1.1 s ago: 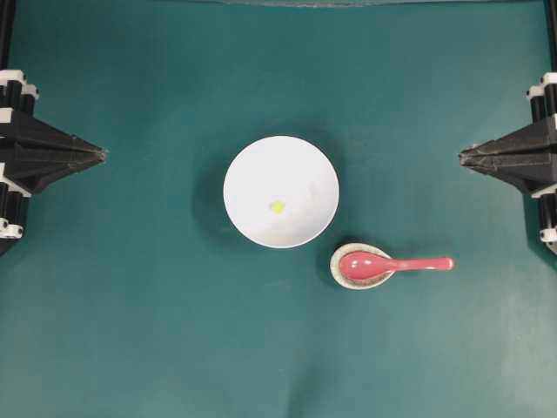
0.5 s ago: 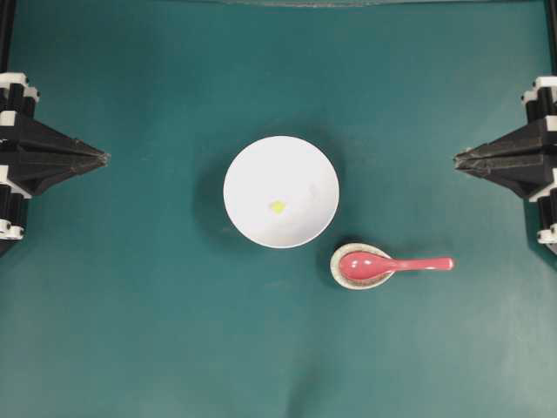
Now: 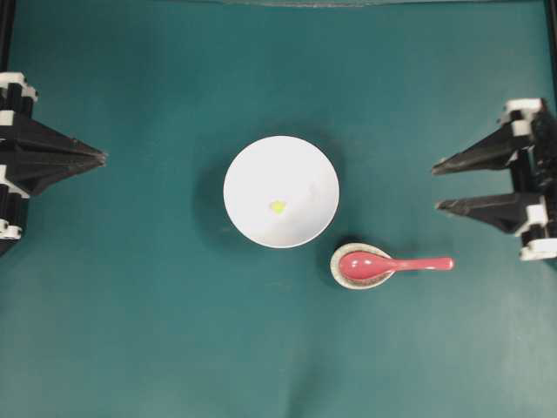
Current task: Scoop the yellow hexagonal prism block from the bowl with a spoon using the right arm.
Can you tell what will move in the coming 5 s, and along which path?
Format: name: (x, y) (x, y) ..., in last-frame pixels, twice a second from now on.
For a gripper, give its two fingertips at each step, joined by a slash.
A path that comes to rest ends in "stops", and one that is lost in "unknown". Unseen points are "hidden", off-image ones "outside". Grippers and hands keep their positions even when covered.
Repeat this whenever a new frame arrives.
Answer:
red spoon: (393, 265) (393, 265) (393, 265) (393, 265) (393, 265) (393, 265) (392, 267) (389, 263) (383, 250) (353, 201) (331, 188)
robot's left gripper: (98, 146)/(97, 155) (87, 143)/(86, 153) (87, 144)/(86, 153) (90, 143)/(89, 152) (95, 136)/(94, 145) stops
robot's right gripper: (449, 220)/(440, 158) (403, 260)/(394, 206) (411, 271)/(405, 221) (416, 289)/(411, 240) (414, 288)/(410, 241) (410, 286)/(406, 248) (409, 282)/(406, 250) (412, 289)/(408, 258) (403, 267)/(400, 234) (367, 215)/(367, 182) (348, 199)/(348, 168)

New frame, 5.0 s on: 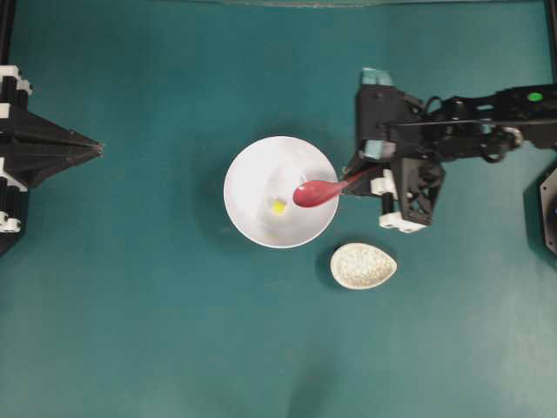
red spoon: (332, 188) (319, 192) (313, 195) (301, 192) (287, 184) (281, 178) (282, 175) (285, 172) (293, 170) (303, 168) (312, 166)
yellow hexagonal block: (278, 206) (277, 206) (274, 205) (263, 199) (249, 190) (243, 183) (243, 178) (245, 173) (253, 170) (263, 167) (272, 163)
robot's right gripper: (349, 199)/(349, 168) (333, 201)/(332, 171) (329, 205)/(328, 176) (312, 202)/(311, 172) (294, 191)/(294, 161) (289, 188)/(290, 158) (293, 183)/(295, 153) (296, 187)/(298, 156) (307, 188)/(311, 154) (329, 185)/(333, 150) (330, 184)/(334, 149)

